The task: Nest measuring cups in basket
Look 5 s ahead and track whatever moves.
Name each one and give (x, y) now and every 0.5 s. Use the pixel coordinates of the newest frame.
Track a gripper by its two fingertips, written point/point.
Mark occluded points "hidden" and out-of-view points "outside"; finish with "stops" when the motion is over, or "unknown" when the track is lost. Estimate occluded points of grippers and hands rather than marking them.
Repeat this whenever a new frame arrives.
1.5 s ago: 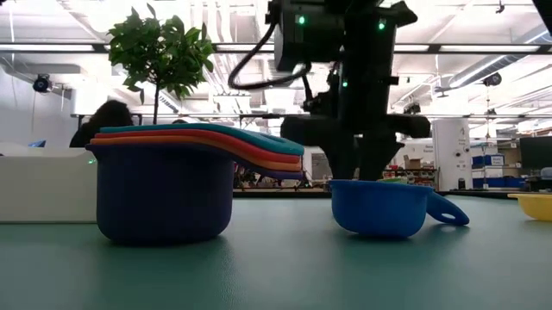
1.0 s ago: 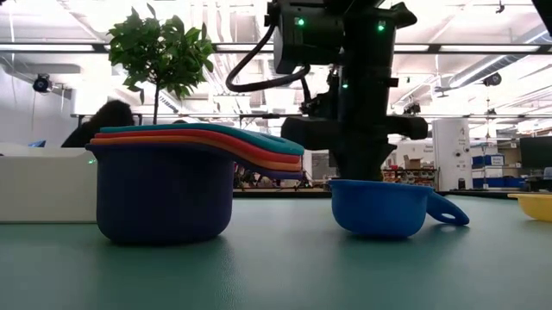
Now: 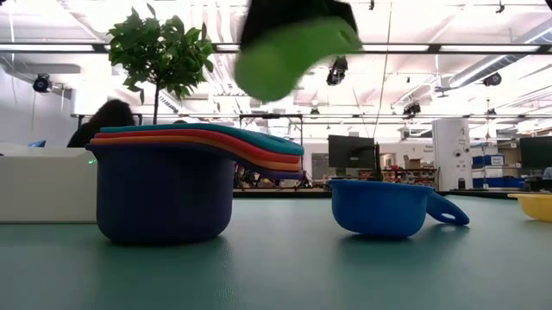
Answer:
green measuring cup: (286, 57) (255, 85) (223, 114) (191, 142) (196, 143) (197, 143) (197, 143) (197, 143) (196, 143) stops
robot's right gripper: (248, 51)/(248, 51) (180, 8)/(181, 8) (170, 54)/(170, 54) (161, 52)/(170, 62) (177, 53)/(192, 69) (260, 100)/(260, 100) (282, 144)/(282, 144) (270, 133)/(270, 133) (282, 133)/(282, 133) (286, 129)/(286, 129) (298, 118)/(298, 118)

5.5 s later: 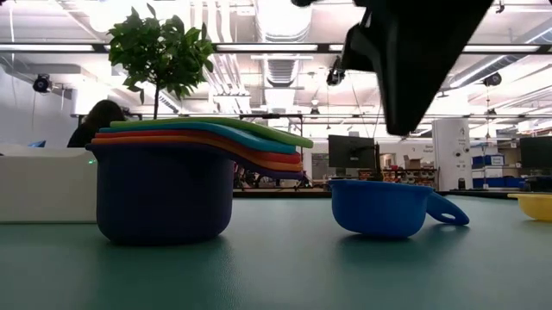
blue measuring cup: (390, 208) (390, 208) (390, 208) (390, 208) (382, 168) (337, 84) (264, 46) (222, 36) (211, 44) (208, 58) (206, 71)
robot's right gripper: (411, 129)/(406, 131) (409, 156)/(390, 157) (415, 177)/(395, 173) (413, 209)/(402, 204) (404, 182)/(404, 182) (324, 46)/(324, 46) outside outside outside (215, 27)/(215, 27) (202, 32)/(202, 32)

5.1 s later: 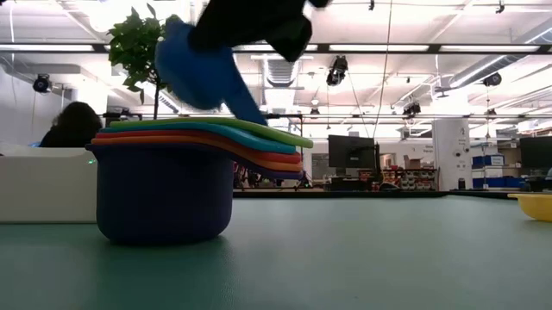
blue measuring cup: (205, 74) (201, 99) (197, 123) (195, 138) (195, 138) (202, 136) (198, 134) stops
robot's right gripper: (195, 40)/(195, 40) (192, 73)/(192, 73) (191, 63)/(197, 77) (247, 92)/(247, 93) (271, 165)/(271, 165) (288, 154)/(288, 154) (304, 143)/(304, 143) (287, 125)/(287, 125) (273, 114)/(273, 114) (293, 111)/(293, 111) (293, 134)/(293, 134)

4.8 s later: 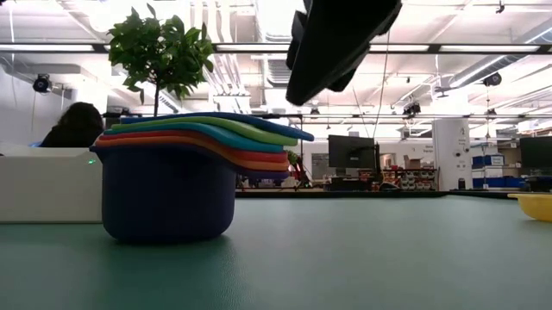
yellow measuring cup: (542, 207) (542, 207) (542, 207) (542, 207) (542, 207) (542, 207) (542, 207) (537, 208) (524, 175) (430, 101) (351, 93)
robot's right gripper: (295, 93)/(295, 93) (273, 123)/(273, 123) (309, 99)/(309, 99) (511, 143)/(511, 143) outside outside outside outside outside (455, 105)/(466, 125) (282, 27)/(309, 64)

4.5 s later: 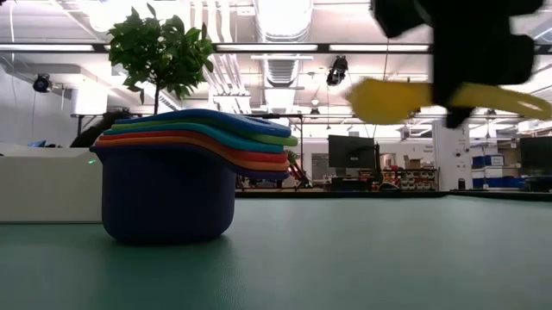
yellow measuring cup: (430, 101) (351, 93) (272, 86) (209, 80) (208, 89) (207, 106) (207, 121) stops
robot's left gripper: outside outside outside outside outside outside outside outside outside outside (33, 49)/(33, 49)
robot's right gripper: (455, 105)/(466, 125) (282, 27)/(309, 64) (205, 41)/(242, 80) (209, 83)/(244, 110) (205, 79)/(239, 108) (206, 76)/(243, 109) (200, 46)/(252, 101) (303, 43)/(294, 61) (312, 38)/(300, 50) (357, 76)/(350, 80) (343, 85)/(343, 85)

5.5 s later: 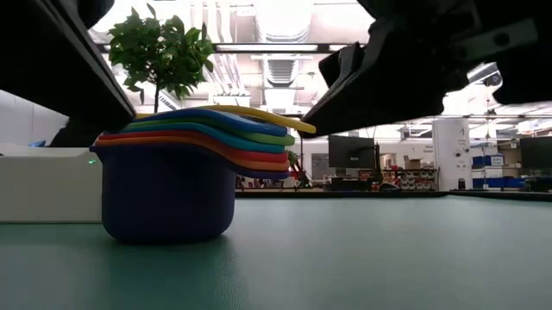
robot's left gripper: (128, 124)/(128, 124) (152, 159)/(152, 159) (188, 151)/(188, 151) (191, 151)/(191, 151) (191, 151)/(191, 151) (197, 145)/(197, 145) (177, 142)/(177, 142) (201, 119)/(201, 119) (209, 125)/(209, 125) (125, 32)/(125, 32) (135, 12)/(135, 12)
robot's right gripper: (301, 127)/(301, 127) (276, 134)/(276, 134) (280, 127)/(280, 127) (282, 114)/(282, 114) (280, 107)/(280, 107) (276, 112)/(276, 112) (287, 97)/(287, 97) (288, 106)/(288, 106) (288, 107)/(288, 107) (295, 115)/(295, 115) (285, 98)/(285, 98)

